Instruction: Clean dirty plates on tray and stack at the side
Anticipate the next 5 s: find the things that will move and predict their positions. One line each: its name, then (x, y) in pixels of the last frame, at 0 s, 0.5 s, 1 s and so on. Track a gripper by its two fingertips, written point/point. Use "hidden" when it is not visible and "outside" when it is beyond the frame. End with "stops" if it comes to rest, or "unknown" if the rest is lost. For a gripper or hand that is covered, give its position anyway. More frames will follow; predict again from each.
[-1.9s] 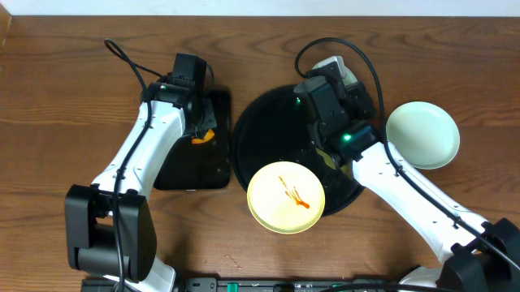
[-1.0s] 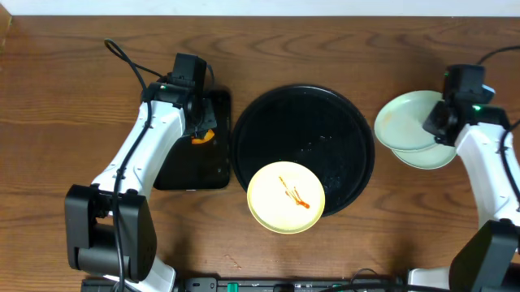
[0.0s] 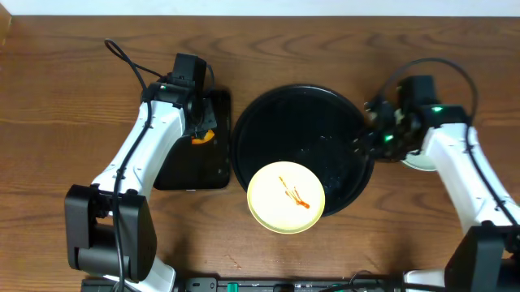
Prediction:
yellow plate: (286, 197) (288, 176) (290, 154) (292, 140) (292, 140) (289, 143) (282, 154) (302, 151) (298, 157) stops
orange and green sponge: (202, 129) (202, 129) (202, 129) (202, 129) (202, 129) (202, 129) (205, 128) (228, 125) (284, 132) (315, 142) (315, 148)
robot's left gripper: (196, 125)/(198, 124) (196, 125)/(198, 124) (196, 125)/(198, 125) (196, 126)/(197, 125) (196, 126)/(197, 126) (196, 126)/(197, 126) (196, 126)/(197, 126) (226, 121)/(228, 121) (285, 133)/(286, 133) (316, 140)/(317, 140) (315, 147)/(316, 147)
robot's right gripper: (344, 155)/(360, 156) (317, 194)/(327, 194) (320, 168)/(320, 168) (315, 149)/(328, 151) (295, 171)/(313, 179) (298, 171)/(304, 176) (323, 158)/(323, 158) (337, 161)/(337, 161) stops

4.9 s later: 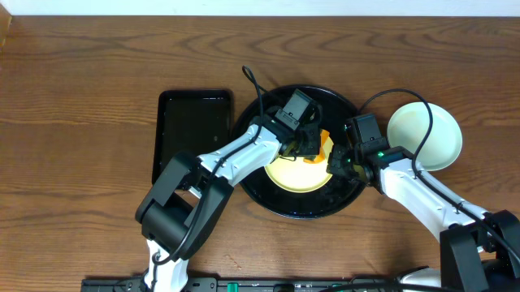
orange and green sponge: (316, 147) (310, 151) (305, 151) (309, 151) (313, 152) (296, 150) (278, 148) (258, 142) (233, 131) (206, 124) (197, 142)
robot's left gripper: (314, 146)/(315, 146) (305, 151)/(306, 151) (301, 150)/(303, 151) (301, 151)/(303, 151) (313, 151)/(314, 151) (299, 154)/(301, 154) (267, 151)/(269, 151) (259, 141)/(261, 141) (236, 123)/(237, 123) (199, 122)/(200, 122) (191, 144)/(193, 144)
robot's right gripper: (335, 163)/(335, 163) (335, 163)/(335, 163) (325, 163)/(338, 167) (326, 168)/(331, 169) (326, 168)/(326, 168) stops

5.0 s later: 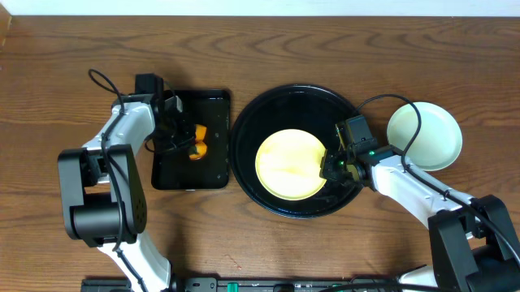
yellow plate: (292, 165) (292, 165) (292, 165) (292, 165) (291, 165) (281, 158) (294, 151) (325, 147) (327, 150) stops
robot's left gripper: (191, 144)/(193, 144) (202, 143)/(203, 142) (175, 141)/(176, 140) (200, 141)/(204, 141) (191, 149)/(207, 147) (184, 139)/(204, 137) stops
robot's right gripper: (325, 170)/(326, 171) (325, 170)/(326, 171) (325, 171)/(326, 171) (326, 171)/(326, 171) (325, 171)/(327, 172) (317, 167)/(317, 167) (318, 148)/(318, 148) (364, 133)/(364, 133) (371, 130)/(373, 130) (354, 165)/(360, 166) (347, 178)/(355, 181)

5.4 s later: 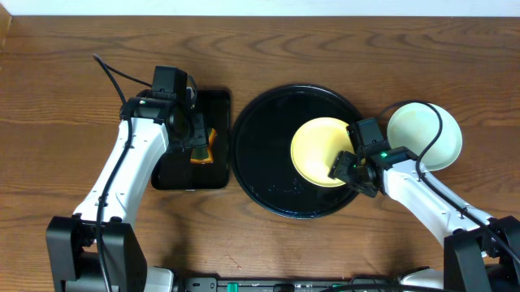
yellow plate: (327, 152) (331, 155) (317, 154) (300, 151) (304, 151) (306, 151) (307, 152) (298, 151) (291, 146) stops
robot's right gripper: (332, 170)/(358, 183) (336, 176)/(355, 185) (344, 174)/(344, 174) (334, 158)/(334, 158) (349, 140)/(349, 140) (344, 151)/(356, 154) (336, 165)/(344, 169) (329, 161)/(329, 161) (328, 147)/(328, 147) (341, 146)/(341, 146) (335, 139)/(345, 139)

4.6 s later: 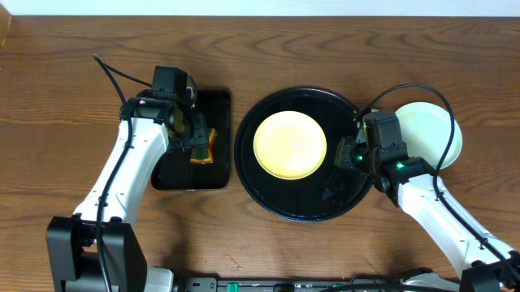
yellow plate: (290, 145) (290, 145) (290, 145) (289, 146) (311, 134) (334, 122) (342, 108) (347, 93) (361, 100) (401, 110) (417, 121)
robot's right gripper: (340, 146)/(340, 146) (334, 130)/(344, 130) (323, 139)/(333, 138) (321, 142)/(321, 142) (347, 129)/(347, 129) (371, 117)/(371, 117) (391, 102)/(391, 102) (372, 89)/(372, 89) (384, 93)/(384, 93) (441, 115)/(441, 115) (464, 131)/(471, 135)

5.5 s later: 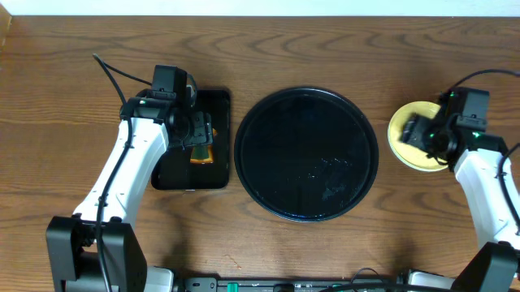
robot's left gripper: (180, 139)/(209, 135) (173, 166)/(204, 162) (163, 170)/(196, 167) (157, 174)/(191, 171) (157, 174)/(191, 171) (157, 175)/(191, 172) (157, 175)/(191, 172) (157, 175)/(191, 172) (157, 175)/(191, 172) (156, 176)/(191, 173) (146, 175)/(181, 170)
robot's right gripper: (396, 130)/(428, 142) (364, 162)/(402, 169) (366, 169)/(408, 172) (374, 169)/(418, 171) (375, 171)/(419, 173) (378, 163)/(423, 159) (363, 171)/(406, 160) stops

